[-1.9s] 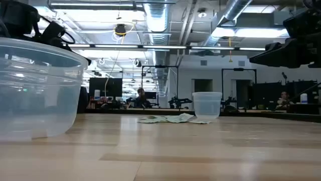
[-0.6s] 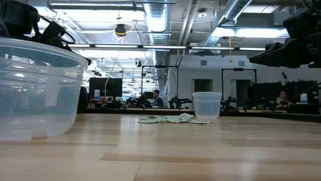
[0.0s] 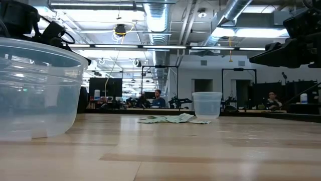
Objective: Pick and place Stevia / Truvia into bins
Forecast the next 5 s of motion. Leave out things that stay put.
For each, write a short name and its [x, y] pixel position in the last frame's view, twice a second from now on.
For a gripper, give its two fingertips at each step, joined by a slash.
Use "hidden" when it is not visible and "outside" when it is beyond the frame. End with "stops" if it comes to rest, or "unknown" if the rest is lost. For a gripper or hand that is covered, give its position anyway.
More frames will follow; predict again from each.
green sweetener packet: [200, 122] [200, 122] [200, 122] [200, 122] [200, 122] [200, 122] [200, 122] [200, 122] [199, 122] [195, 121] [190, 120]
robot's right gripper: [254, 61]/[250, 61] [254, 61]/[250, 61] [254, 61]/[250, 61] [254, 61]/[250, 61] [254, 61]/[250, 61] [254, 61]/[250, 61] [250, 43]/[247, 46] [232, 53]/[231, 57] [214, 87]/[214, 88] [206, 106]/[207, 104] [199, 121]/[199, 119]

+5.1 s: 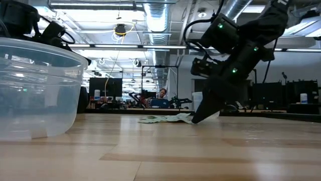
green sweetener packet: [190, 120] [195, 106] [200, 91] [204, 89] [206, 106] [207, 116] stops
green sweetener packet: [182, 116] [182, 116] [182, 116] [182, 116] [182, 116] [182, 116] [182, 116] [182, 116] [180, 116] [177, 116] [175, 116]
robot's right gripper: [196, 123]/[197, 121] [204, 123]/[205, 123] [214, 104]/[214, 104] [208, 74]/[209, 74] [213, 80]/[213, 80] [209, 78]/[211, 78] [192, 70]/[192, 73] [188, 100]/[189, 101] [185, 105]/[186, 107] [187, 112]/[188, 113] [185, 119]/[186, 120]

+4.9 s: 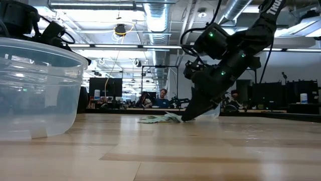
green sweetener packet: [175, 116] [176, 116] [182, 117] [187, 119] [187, 119] [185, 117] [183, 104] [191, 82] [197, 81] [199, 96] [202, 112]
green sweetener packet: [173, 118] [174, 118] [179, 119] [182, 121] stops
robot's right gripper: [185, 119]/[186, 120] [186, 120]/[186, 120] [186, 109]/[186, 109] [189, 97]/[189, 98] [190, 114]/[193, 113] [190, 120]/[192, 120] [192, 116]/[192, 116] [193, 76]/[193, 76] [205, 79]/[206, 79] [205, 88]/[208, 89] [186, 73]/[190, 76]

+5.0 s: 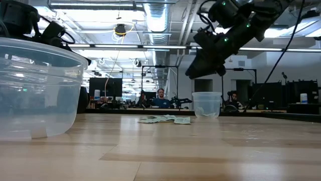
green sweetener packet: [182, 121] [179, 121] [175, 120] [172, 120] [173, 120] [184, 83] [201, 64] [206, 92] [206, 109] [206, 113] [206, 113]
robot's right gripper: [186, 73]/[190, 76] [181, 103]/[183, 104] [185, 111]/[184, 111] [179, 128]/[179, 126] [178, 124]/[178, 124] [178, 86]/[178, 86] [203, 60]/[203, 60] [208, 92]/[208, 92] [203, 86]/[205, 85] [207, 77]/[209, 77] [236, 68]/[235, 71]

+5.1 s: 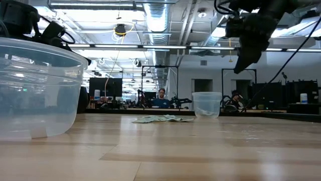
robot's right gripper: [236, 69]/[235, 72] [238, 96]/[237, 97] [243, 116]/[242, 116] [230, 89]/[229, 92] outside [231, 10]/[232, 16] [251, 36]/[248, 42] [258, 61]/[255, 64] [244, 54]/[240, 55] [241, 80]/[237, 80] [244, 109]/[240, 107]

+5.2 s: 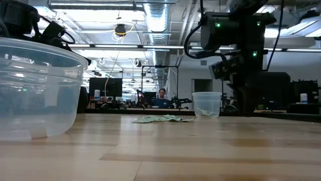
robot's right gripper: [246, 115]/[242, 112] [239, 96]/[235, 95] [226, 84]/[222, 83] [219, 82]/[215, 82] [213, 81]/[210, 81] [215, 92]/[212, 91] [215, 94]/[212, 93] [209, 92]/[206, 91] [217, 122]/[213, 119] [198, 114]/[196, 111] [158, 75]/[160, 76]

